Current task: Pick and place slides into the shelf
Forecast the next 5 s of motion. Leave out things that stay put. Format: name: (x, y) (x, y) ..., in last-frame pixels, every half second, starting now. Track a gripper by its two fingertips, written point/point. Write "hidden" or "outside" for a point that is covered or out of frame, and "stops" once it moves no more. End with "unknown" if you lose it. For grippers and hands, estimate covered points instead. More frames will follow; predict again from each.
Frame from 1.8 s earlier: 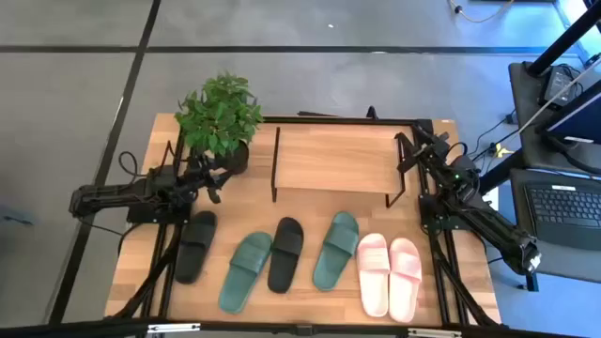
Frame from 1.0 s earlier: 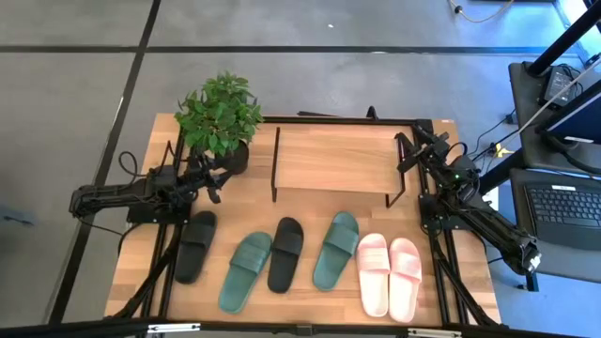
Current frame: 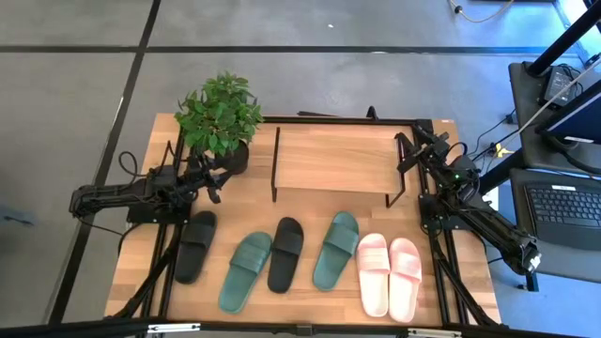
robot's right gripper: (401, 132)/(411, 125) (401, 132)/(411, 125) (401, 132)/(411, 125) (401, 132)/(411, 125) (401, 132)/(411, 125) (401, 132)/(411, 125) (401, 132)/(410, 126) (401, 132)/(410, 126) (403, 136)/(411, 126) (385, 145)/(389, 129) (353, 184)/(352, 166)

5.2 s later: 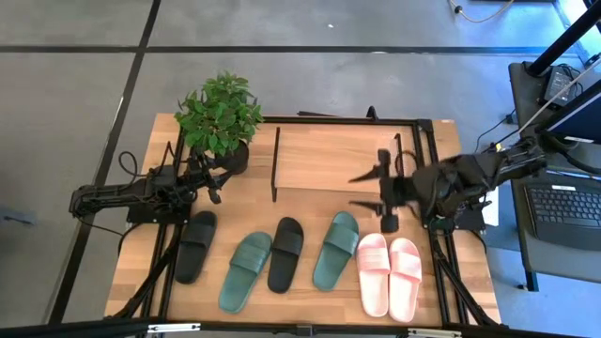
green slide sandal: (336, 250) (336, 250) (336, 250) (337, 249) (336, 253) (333, 262) (337, 227) (362, 181) (376, 170) stops
robot's right gripper: (349, 205)/(348, 187) (336, 248)/(335, 231) (339, 250)/(341, 236) (340, 250)/(343, 238) (345, 244)/(345, 243) (332, 245)/(332, 245) (339, 204)/(339, 203) (372, 162)/(372, 161) (384, 155)/(384, 155) stops

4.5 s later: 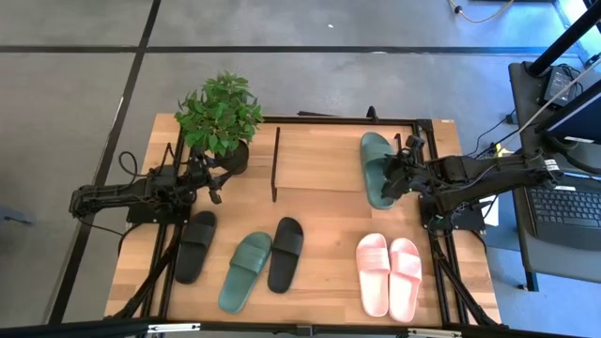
robot's left gripper: (233, 160)/(237, 170) (233, 160)/(237, 170) (233, 160)/(237, 170) (233, 160)/(237, 170) (233, 160)/(237, 170) (233, 160)/(237, 170) (233, 160)/(237, 170) (233, 160)/(237, 170) (234, 162)/(237, 172) (233, 188)/(230, 201) (251, 205)/(248, 218)
robot's right gripper: (384, 156)/(384, 156) (384, 155)/(385, 155) (386, 154)/(386, 153) (385, 157)/(387, 152) (383, 160)/(388, 149) (376, 168)/(380, 155) (364, 207)/(364, 194) (344, 254)/(341, 240) (339, 270)/(338, 256) (345, 260)/(344, 247) (347, 257)/(346, 243)

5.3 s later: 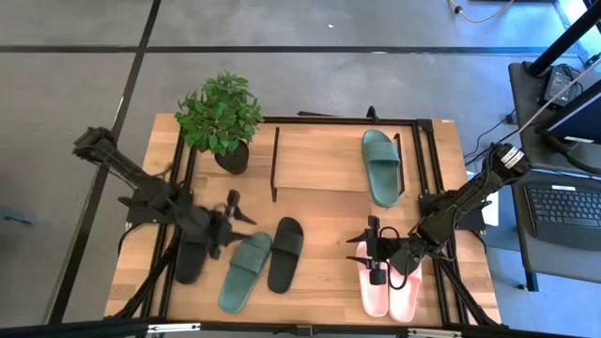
green slide sandal: (244, 271) (244, 271) (245, 270) (245, 268) (250, 266) (271, 240) (300, 209) (328, 189) (331, 181) (332, 170) (332, 166)
robot's left gripper: (257, 228)/(252, 239) (249, 261)/(243, 272) (251, 260)/(246, 269) (253, 256)/(251, 259) (257, 252)/(256, 253) (277, 221)/(277, 221) (308, 178)/(308, 178) (331, 170)/(331, 170) (333, 163)/(333, 163) (331, 154)/(331, 154) (332, 150)/(333, 150)

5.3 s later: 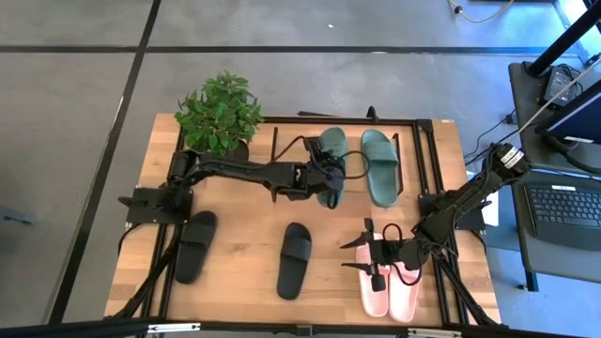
robot's left gripper: (332, 151)/(332, 151) (332, 148)/(333, 153) (333, 143)/(336, 155) (333, 148)/(335, 160) (315, 165)/(316, 179) (296, 181)/(296, 197) (261, 200)/(258, 215) (249, 205)/(246, 220) stops
robot's right gripper: (342, 265)/(340, 250) (342, 265)/(340, 250) (342, 265)/(340, 250) (342, 265)/(340, 250) (342, 266)/(340, 251) (343, 266)/(341, 251) (333, 245)/(333, 231) (332, 230)/(333, 216) (325, 228)/(326, 215) (325, 233)/(325, 220) (325, 235)/(325, 216)

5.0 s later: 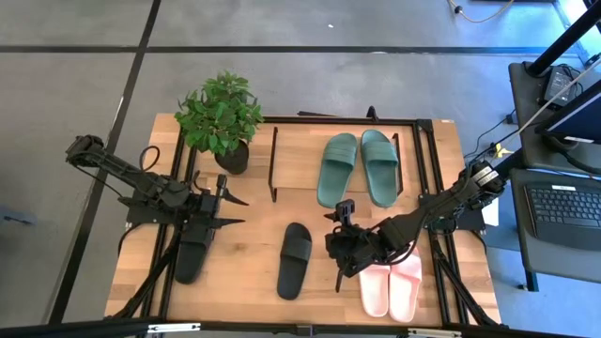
green slide sandal: (336, 170) (337, 169) (338, 168) (339, 167) (338, 167) (338, 167) (338, 167) (337, 166) (345, 165) (350, 167) (354, 170)
robot's right gripper: (325, 235)/(325, 216) (324, 221)/(325, 206) (323, 212)/(324, 200) (323, 215)/(324, 203) (323, 211)/(324, 200) (322, 206)/(323, 195) (322, 205)/(324, 195) (323, 202)/(323, 199) (332, 197)/(333, 194) (339, 203)/(339, 201) (349, 207)/(349, 204)

